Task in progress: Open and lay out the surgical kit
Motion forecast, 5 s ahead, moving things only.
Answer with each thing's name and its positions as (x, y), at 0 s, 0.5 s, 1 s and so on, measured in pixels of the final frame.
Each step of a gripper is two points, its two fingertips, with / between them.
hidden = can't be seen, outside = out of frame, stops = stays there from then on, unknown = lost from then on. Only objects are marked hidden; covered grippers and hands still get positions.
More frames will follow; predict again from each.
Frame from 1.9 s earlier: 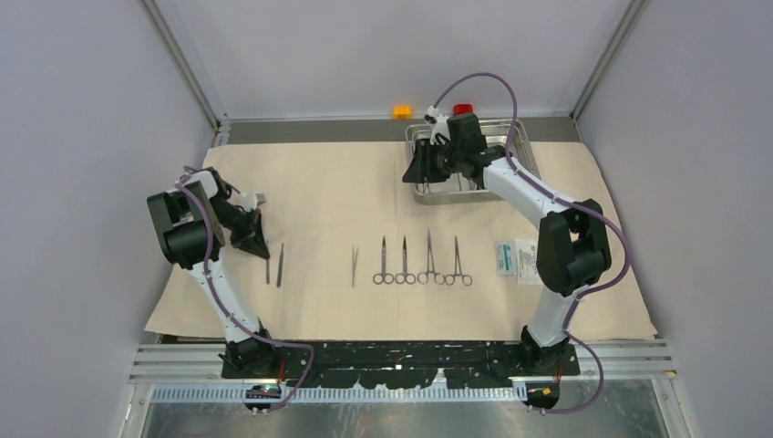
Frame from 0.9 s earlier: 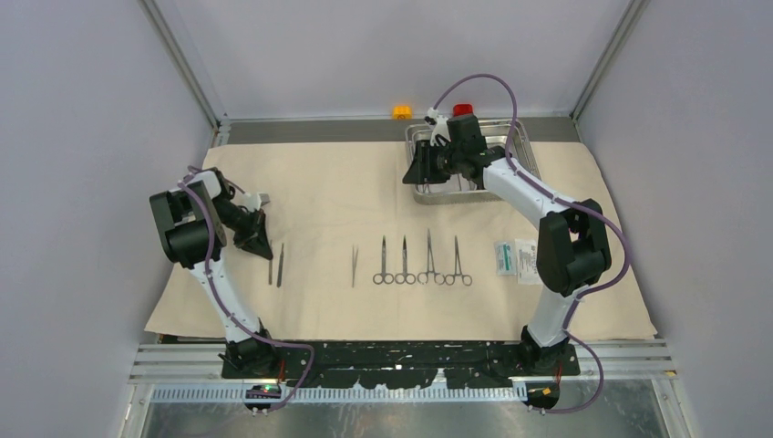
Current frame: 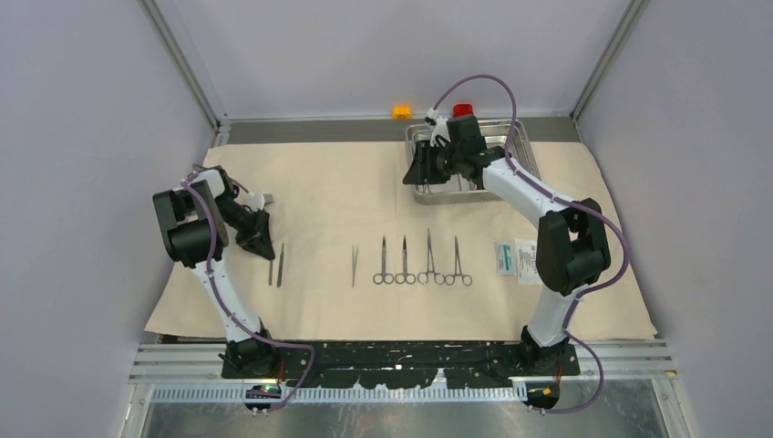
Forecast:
robot's left gripper: (272, 258)/(275, 257) (271, 258)/(275, 256) (263, 253)/(270, 252) (241, 218)/(264, 216) (251, 200)/(277, 198) (255, 198)/(281, 197) stops
robot's right gripper: (405, 181)/(415, 181) (405, 181)/(415, 181) (405, 182)/(415, 182) (427, 152)/(441, 150) (431, 149)/(442, 146) (424, 148)/(435, 146) (418, 148)/(429, 145) (422, 146)/(430, 143) (426, 144)/(432, 142) stops

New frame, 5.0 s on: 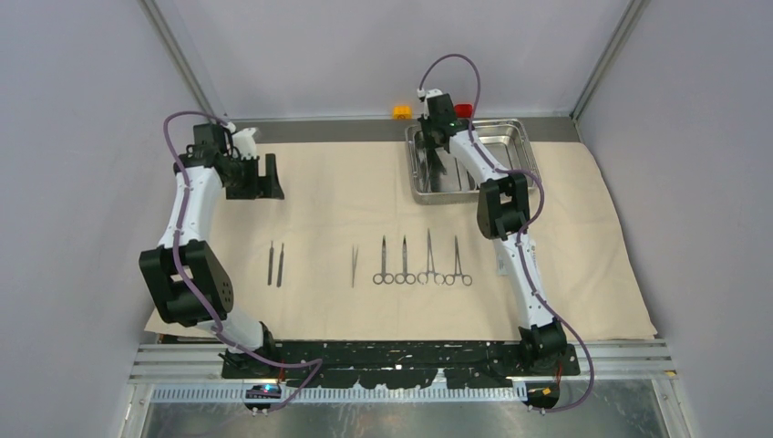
robot's left gripper: (256, 197)/(283, 195) (271, 189)/(299, 191) (305, 171)/(331, 177) (349, 163)/(372, 168) (349, 169)/(372, 174) (345, 168)/(369, 174) (345, 168)/(369, 175) (345, 168)/(369, 175) (345, 168)/(369, 175) (340, 165)/(368, 173) (338, 159)/(366, 166)
robot's right gripper: (430, 142)/(431, 142) (435, 143)/(435, 143) (438, 129)/(438, 129) (438, 137)/(438, 137) (437, 137)/(437, 137) (436, 140)/(436, 140) (434, 141)/(438, 140) (434, 144)/(438, 143) (437, 143)/(438, 143) (441, 142)/(441, 142) (442, 130)/(442, 130)

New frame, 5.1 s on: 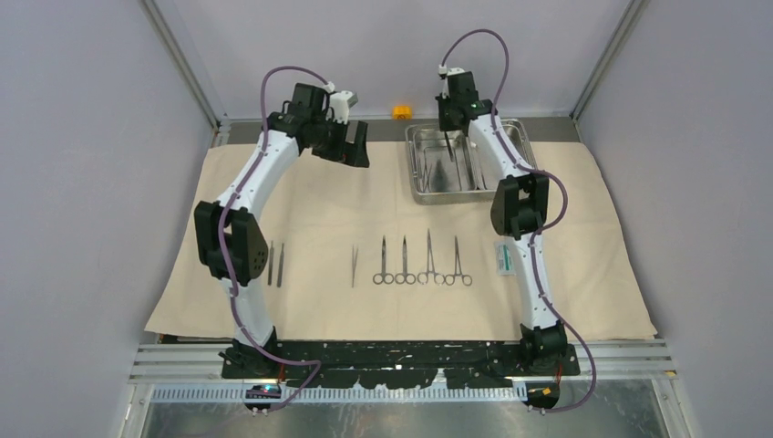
grey metal scalpel handle: (448, 143) (441, 141) (430, 151) (430, 158) (429, 158) (428, 159) (427, 160) (423, 165) (381, 187) (292, 234) (283, 245)
robot's left gripper: (341, 157)/(368, 163) (377, 150)/(399, 146) (407, 159)/(423, 148) (417, 155)/(430, 144) (424, 158)/(433, 150) (428, 163)/(432, 158) (430, 158)/(432, 156) (428, 161)/(428, 160) (388, 178)/(388, 177) (296, 228)/(297, 227) (277, 244)/(277, 244)
robot's right gripper: (443, 126)/(443, 126) (439, 124)/(439, 124) (427, 134)/(427, 134) (427, 142)/(427, 142) (425, 142)/(425, 142) (424, 142)/(424, 142) (424, 143)/(424, 143) (423, 145)/(426, 146) (423, 135)/(441, 136) (427, 176)/(444, 174) (423, 179)/(439, 177)

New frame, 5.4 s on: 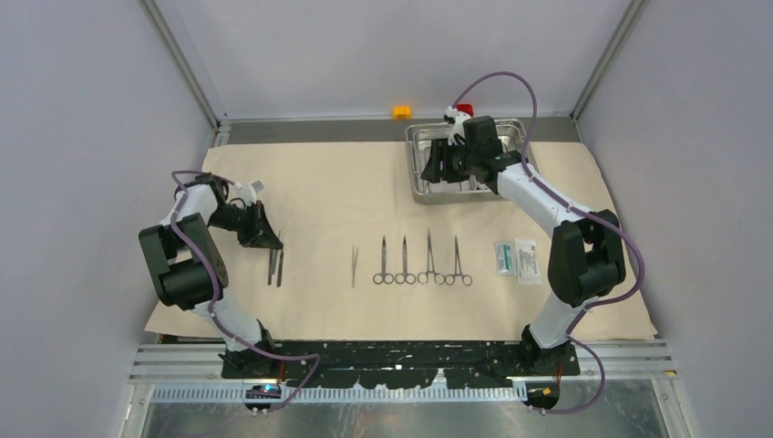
grey metal scalpel handle: (275, 253) (267, 254) (260, 256) (260, 257) stops
robot's left gripper: (282, 246)/(282, 246) (274, 240)/(275, 240) (265, 252)/(265, 252) (265, 254)/(265, 254) (265, 255)/(266, 254) (264, 255)/(267, 254) (262, 256)/(265, 255) (257, 257)/(261, 256) (258, 255)/(263, 253) (256, 232)/(263, 231) (256, 227)/(263, 226)

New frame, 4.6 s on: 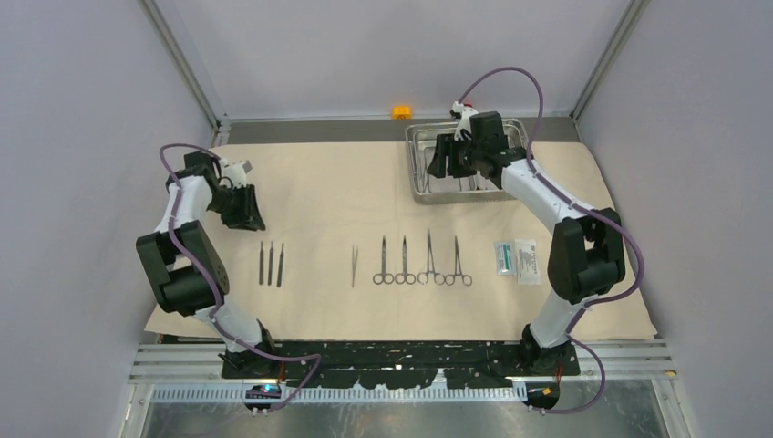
robot's left gripper: (257, 228)/(264, 227) (258, 229)/(265, 228) (258, 235)/(266, 235) (260, 239)/(266, 238) (263, 240)/(266, 240) (264, 242)/(266, 242) (264, 243)/(267, 243) (265, 243)/(267, 243) (264, 239)/(266, 239) (264, 239)/(266, 239) (258, 235)/(267, 234)

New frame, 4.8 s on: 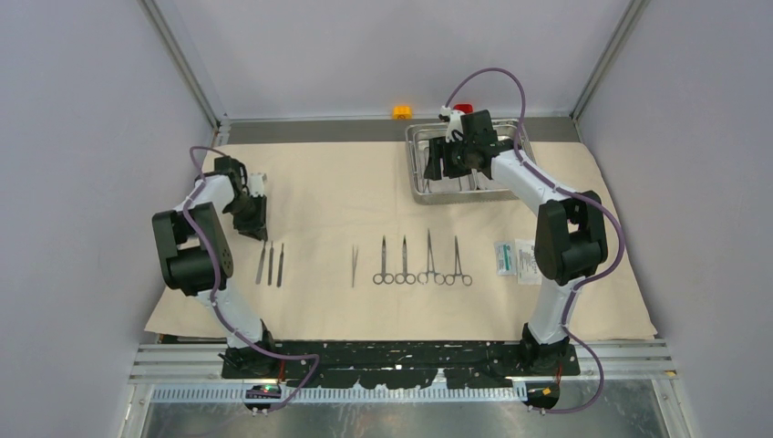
robot's left gripper: (261, 238)/(266, 238) (245, 223)/(269, 222) (241, 207)/(271, 206) (245, 206)/(274, 204) (248, 205)/(275, 204) stops
robot's right gripper: (426, 176)/(443, 173) (427, 165)/(444, 161) (424, 150)/(440, 146) (422, 149)/(433, 147) (419, 154)/(428, 152) (415, 154)/(422, 153) (414, 154)/(419, 153) (414, 153)/(420, 151) (420, 151)/(423, 150) stops

